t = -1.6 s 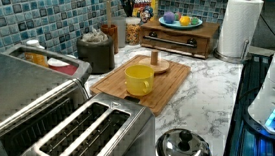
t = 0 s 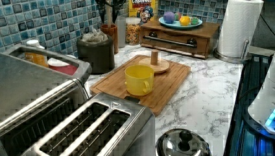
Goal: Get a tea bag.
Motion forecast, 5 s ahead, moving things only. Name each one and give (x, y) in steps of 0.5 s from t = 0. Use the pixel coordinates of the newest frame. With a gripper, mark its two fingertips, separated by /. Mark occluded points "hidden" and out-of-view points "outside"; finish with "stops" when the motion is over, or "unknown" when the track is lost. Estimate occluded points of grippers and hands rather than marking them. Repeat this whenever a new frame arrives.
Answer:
pale tea bag: (96, 34) (96, 34) (96, 34) (96, 34) (96, 34) (97, 35) (91, 34) hidden hidden (110, 13) (120, 25)
black robot gripper: (103, 23)/(114, 23) (93, 23)/(108, 23) (83, 23)/(102, 23) (80, 26)/(101, 25) (86, 31)/(102, 29) (95, 35)/(99, 34) (91, 31)/(93, 31) outside outside outside (121, 22)/(123, 21)

